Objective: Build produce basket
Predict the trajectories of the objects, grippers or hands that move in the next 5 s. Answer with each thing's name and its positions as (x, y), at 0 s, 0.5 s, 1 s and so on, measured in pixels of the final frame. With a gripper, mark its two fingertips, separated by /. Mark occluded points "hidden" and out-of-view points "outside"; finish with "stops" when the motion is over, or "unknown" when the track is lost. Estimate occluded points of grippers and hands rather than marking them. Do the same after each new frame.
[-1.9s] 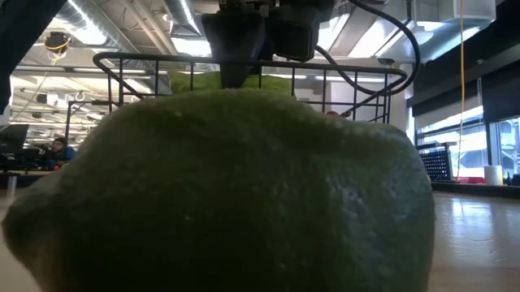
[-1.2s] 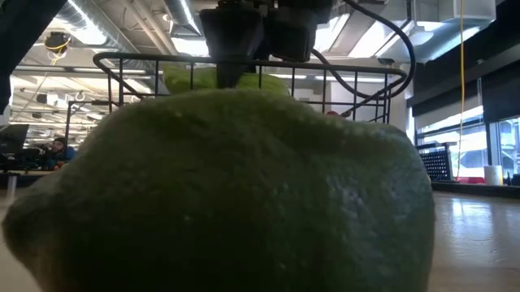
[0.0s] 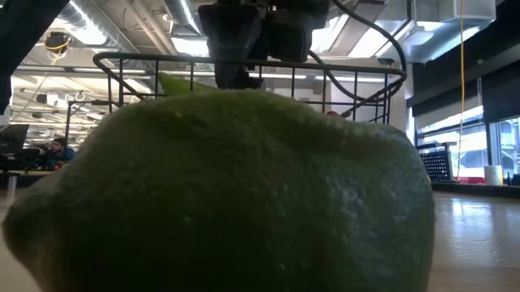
robot's left gripper: (235, 116)/(227, 81) (242, 84)/(238, 58) (256, 71)/(268, 51) (251, 101)/(266, 94) (258, 147)/(271, 143) (251, 173)/(262, 176) (254, 179)/(262, 181) (257, 180)/(259, 181) (261, 167)/(262, 167) (268, 127)/(269, 127) (275, 71)/(276, 69)

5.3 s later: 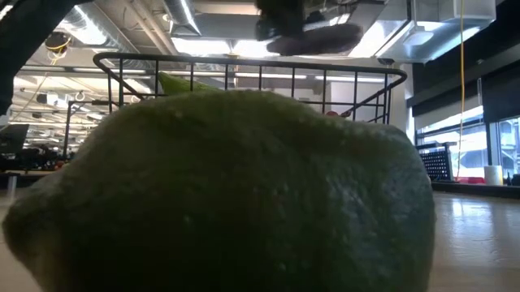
purple sweet potato: (315, 41) (334, 29) (282, 8) (238, 29) (264, 50) (307, 70) (350, 91) (343, 101) (341, 104) (340, 106) (336, 112)
robot's left gripper: (299, 43)/(300, 39) (321, 30)/(324, 26) (270, 9)/(273, 5) (223, 34)/(224, 32) (270, 21)/(270, 15) (317, 65)/(318, 60) (337, 102)/(338, 99) (327, 120)/(330, 116) (324, 124)/(328, 118) (325, 124)/(328, 118) (312, 118)/(317, 110)

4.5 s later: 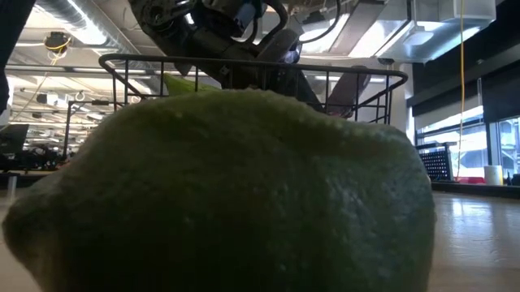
purple sweet potato: (340, 106) (336, 112) (334, 116) stops
robot's left gripper: (325, 124)/(328, 118) (312, 118)/(317, 110) (299, 82)/(302, 71) (256, 6)/outside (242, 21)/(244, 6) (240, 43)/(243, 31) (228, 58)/(232, 47) stops
robot's right gripper: outside outside outside outside (400, 30)/(403, 33) (402, 76)/(405, 78) (404, 113)/(408, 114) (410, 130)/(413, 130) (407, 152)/(407, 152) (413, 166)/(413, 166) (414, 170)/(414, 170)

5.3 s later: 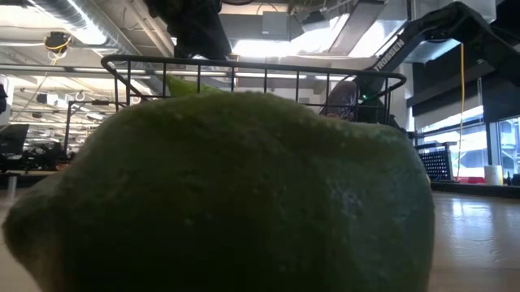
yellow lemon: (417, 183) hidden hidden hidden hidden hidden hidden hidden (427, 182) stops
robot's left gripper: (229, 60)/(232, 51) (229, 62)/(232, 53) (229, 62)/(232, 53) (229, 62)/(232, 53) (229, 62)/(232, 53) (229, 62)/(232, 53) (229, 61)/(232, 52) (230, 61)/(232, 52) (231, 67)/(233, 61) (226, 73)/(225, 69) (224, 78)/(223, 74)
robot's right gripper: (414, 169)/(414, 169) (412, 167)/(412, 167) (411, 171)/(411, 171) (408, 169)/(408, 169) (406, 170)/(406, 170) (396, 172)/(396, 172) (386, 148)/(386, 148) (393, 91)/(393, 91) (415, 86)/(415, 86) (427, 103)/(434, 104) (414, 116)/(425, 117)

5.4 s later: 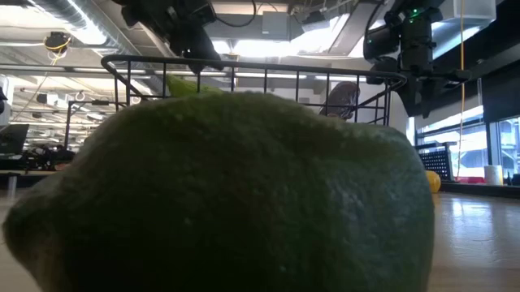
yellow lemon: (427, 182) (427, 182) (427, 182) (427, 182) (427, 182) (427, 182) (427, 182) (427, 182) (423, 182) hidden (351, 92)
robot's left gripper: (225, 67)/(222, 60) (225, 73)/(223, 67) (223, 80)/(223, 76) stops
robot's right gripper: (411, 116)/(423, 117) (394, 117)/(406, 119) (391, 117)/(403, 119) (394, 119)/(407, 120) (388, 119)/(420, 121) (379, 119)/(410, 122) (398, 156)/(431, 155) (405, 172)/(438, 173) (411, 189)/(434, 190) (407, 185)/(422, 185) (370, 136)/(381, 136)

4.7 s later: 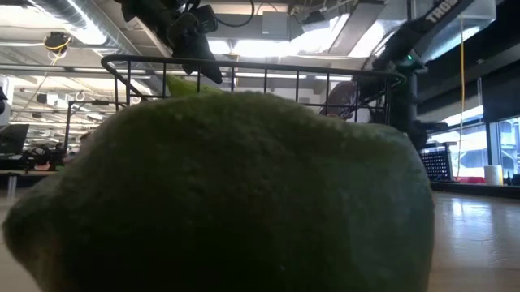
yellow lemon: hidden (351, 92) (319, 40) (270, 55) (265, 104) (267, 106) hidden hidden hidden hidden hidden
robot's left gripper: (223, 80)/(223, 76) (223, 80)/(223, 76) (226, 60)/(222, 54) (221, 32)/(214, 25) (211, 15)/(204, 7) (202, 22)/(194, 13) (202, 22)/(194, 13) (201, 19)/(192, 9) (196, 17)/(187, 6) (182, 11)/outside outside
robot's right gripper: (395, 171)/(408, 170) (347, 103)/(356, 105) (317, 47)/(322, 57) (265, 55)/(272, 68) (262, 112)/(269, 121) (262, 110)/(272, 124) (263, 116)/(274, 128) (262, 114)/(276, 130) (264, 99)/(278, 118) (279, 35)/(291, 57) outside

